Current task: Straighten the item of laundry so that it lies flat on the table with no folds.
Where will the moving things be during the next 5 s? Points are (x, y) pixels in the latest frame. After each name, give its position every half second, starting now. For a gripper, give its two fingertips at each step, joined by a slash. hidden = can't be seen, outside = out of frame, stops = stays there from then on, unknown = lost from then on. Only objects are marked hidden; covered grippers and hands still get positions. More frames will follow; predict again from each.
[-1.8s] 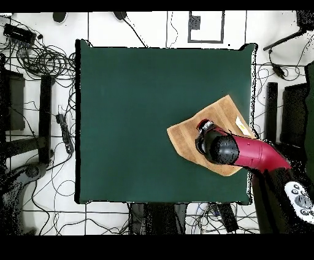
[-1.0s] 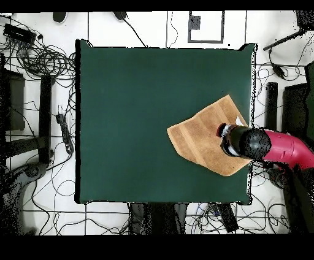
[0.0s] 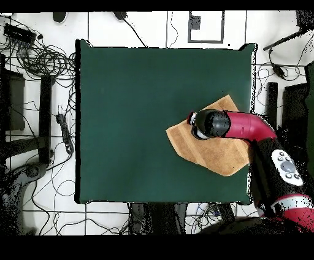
orange towel: (214, 137) (214, 137) (214, 137) (214, 136) (215, 136) (215, 136) (215, 136) (215, 135) (215, 133) (214, 129) (211, 120)
gripper: (192, 119)/(200, 122) (190, 118)/(198, 122) (190, 118)/(198, 122) (192, 118)/(198, 122) (196, 119)/(196, 119) (196, 119)/(196, 119) (196, 118)/(196, 118) (196, 118)/(196, 118) (196, 118)/(196, 118) (196, 111)/(196, 111) (195, 102)/(195, 102)

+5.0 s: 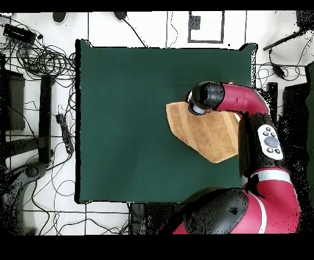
orange towel: (211, 120) (208, 114) (202, 108) (193, 97) (188, 94) (187, 94) (186, 95) (184, 98) (184, 101) stops
gripper: (195, 102)/(195, 102) (193, 94)/(193, 94) (186, 89)/(186, 89) (170, 79)/(170, 79) (161, 75)/(171, 78) (176, 69)/(185, 72) (179, 96)/(187, 100) (170, 115)/(175, 123) (173, 120)/(177, 128) stops

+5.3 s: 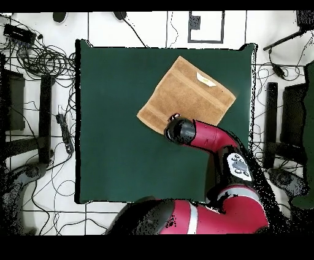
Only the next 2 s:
orange towel: (186, 102) (195, 102) stops
gripper: (178, 121)/(184, 128) (191, 118)/(198, 123) (192, 118)/(199, 123) (190, 119)/(198, 123) (188, 111)/(197, 115)

